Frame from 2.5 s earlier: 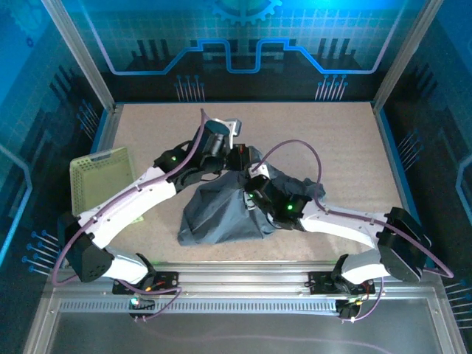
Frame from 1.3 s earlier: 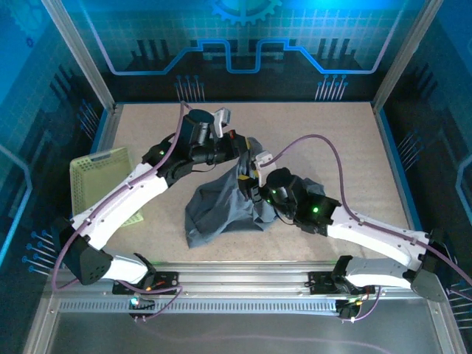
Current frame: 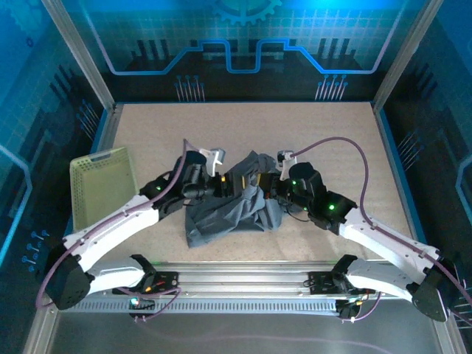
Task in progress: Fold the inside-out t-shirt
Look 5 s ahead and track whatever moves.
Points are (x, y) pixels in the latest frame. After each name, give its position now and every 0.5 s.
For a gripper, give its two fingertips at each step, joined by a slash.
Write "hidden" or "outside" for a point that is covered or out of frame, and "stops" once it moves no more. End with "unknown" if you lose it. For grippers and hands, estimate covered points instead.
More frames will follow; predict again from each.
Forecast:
robot's left gripper: (229, 180)/(243, 181) (248, 182)/(255, 182) (250, 188)/(250, 188) (251, 188)/(251, 188) (251, 189)/(252, 189) (252, 189)/(252, 189) (245, 195)/(253, 198) (246, 204)/(251, 206) (236, 203)/(238, 203) (255, 180)/(264, 182) (265, 205)/(273, 206)
robot's right gripper: (260, 176)/(261, 176) (259, 177)/(259, 177) (263, 180)/(271, 180) (263, 185)/(273, 185) (260, 186)/(268, 186) (259, 186)/(265, 186) (270, 177)/(270, 177) (276, 171)/(276, 171) (291, 162)/(292, 163) (285, 177)/(286, 177) (298, 201)/(299, 201)

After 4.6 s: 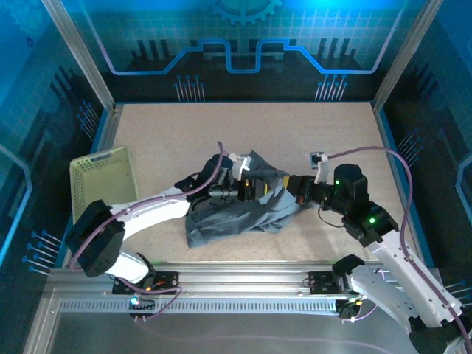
grey t-shirt: (250, 200) (250, 201) (250, 201) (250, 201) (250, 201) (250, 201) (249, 201) (249, 201) (250, 200) (256, 197) (266, 191)
robot's left gripper: (257, 186)/(266, 188) (267, 209)/(273, 210) (274, 214)/(275, 214) (273, 213)/(273, 213) (272, 213)/(273, 213) (260, 213)/(261, 213) (249, 206)/(259, 210) (264, 216)/(275, 225) (261, 217)/(264, 218) (257, 166)/(257, 166) (251, 124)/(261, 132)
robot's right gripper: (285, 179)/(286, 179) (300, 207)/(301, 207) (308, 220)/(318, 226) (286, 219)/(299, 219) (287, 217)/(297, 216) (296, 205)/(297, 205) (291, 200)/(291, 200) (290, 199)/(291, 199) (295, 194)/(296, 194) (315, 156)/(315, 156) (327, 118)/(327, 118)

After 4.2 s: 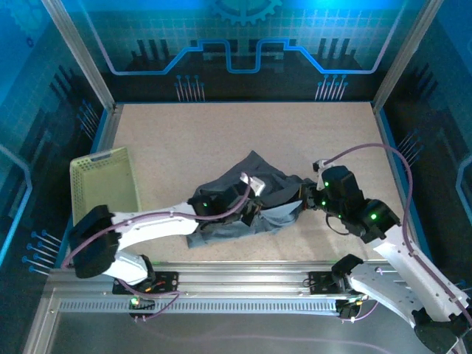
grey t-shirt: (251, 200) (260, 194) (270, 189) (277, 184) (278, 184) (278, 184) (279, 185) (279, 185) (279, 185) (279, 185) (283, 184)
robot's left gripper: (256, 204)/(257, 204) (252, 126)/(252, 126) (247, 176)/(263, 184) (220, 206)/(235, 200) (234, 204)/(242, 201) (233, 212)/(243, 208) (232, 214)/(240, 211) (232, 213)/(239, 211) (239, 206)/(247, 206) (240, 205)/(249, 206) (234, 199)/(234, 199)
robot's right gripper: (303, 188)/(304, 188) (328, 123)/(329, 123) (315, 134)/(316, 134) (318, 131)/(318, 131) (319, 128)/(320, 128) (323, 129)/(324, 128) (325, 132)/(325, 132) (321, 135)/(321, 135) (320, 136)/(321, 136) (320, 136)/(321, 136) (345, 131)/(345, 131)

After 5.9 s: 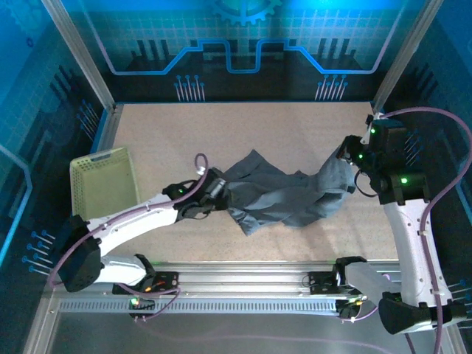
grey t-shirt: (285, 192) (285, 192) (286, 192) (287, 192) (289, 192) (288, 193) (287, 193) (285, 194) (285, 194) (288, 181) (292, 161)
robot's left gripper: (216, 198)/(226, 197) (240, 214)/(259, 214) (230, 220)/(237, 221) (203, 197)/(204, 197) (204, 158)/(205, 158) (191, 182)/(207, 180) (205, 176)/(221, 177) (199, 176)/(210, 177) (194, 180)/(198, 179) (180, 159)/(180, 159) (169, 111)/(169, 111)
robot's right gripper: (347, 143)/(347, 143) (348, 140)/(348, 140) (348, 141)/(349, 141) (366, 145)/(366, 145) (383, 138)/(384, 138) (355, 151)/(355, 151) (352, 150)/(353, 150) (354, 150)/(354, 150) (354, 149)/(355, 149) (378, 138)/(378, 138) (413, 104)/(414, 104)

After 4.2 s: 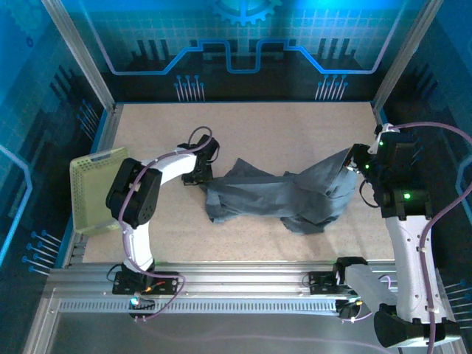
grey t-shirt: (285, 194) (290, 174) (294, 155) (294, 156) (287, 198) (283, 205) (282, 205) (282, 205) (285, 202) (288, 173) (290, 174)
robot's left gripper: (197, 181)/(198, 181) (163, 126)/(163, 125) (177, 119)/(177, 119) (148, 97)/(148, 97) (189, 169)/(189, 169) (184, 196)/(192, 190) (186, 175)/(199, 171) (189, 186)/(199, 184) (196, 189)/(197, 189) (158, 114)/(158, 114) (119, 116)/(119, 116)
robot's right gripper: (355, 149)/(355, 149) (398, 122)/(398, 122) (407, 96)/(408, 97) (457, 97)/(457, 97) (366, 133)/(367, 133) (360, 154)/(361, 154) (359, 155)/(359, 155) (359, 155)/(360, 155) (363, 154)/(363, 154) (418, 109)/(419, 110) outside

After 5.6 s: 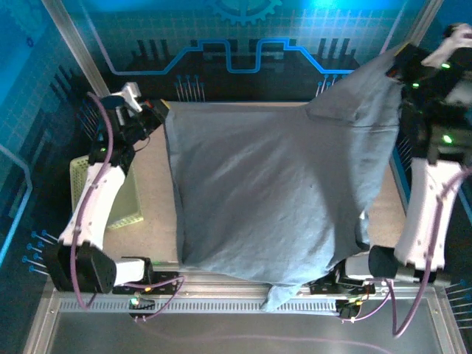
grey t-shirt: (282, 180) (268, 188) (269, 186) (269, 187) (269, 187) (274, 176) stops
robot's left gripper: (166, 104)/(166, 104) (187, 126)/(187, 126) (173, 120)/(187, 108) (187, 196)/(204, 190) (197, 217)/(206, 214) (211, 178)/(222, 175) (208, 207)/(220, 206) (212, 210)/(226, 209) (211, 211)/(214, 210) (197, 204)/(198, 204) (194, 200)/(196, 200)
robot's right gripper: (407, 47)/(408, 47) (333, 94)/(333, 94) (325, 71)/(343, 78) (306, 154)/(325, 159) (294, 200)/(309, 205) (310, 169)/(324, 177) (280, 183)/(298, 185) (265, 192)/(282, 192) (274, 193)/(291, 193) (288, 187)/(304, 190) (269, 183)/(287, 181)

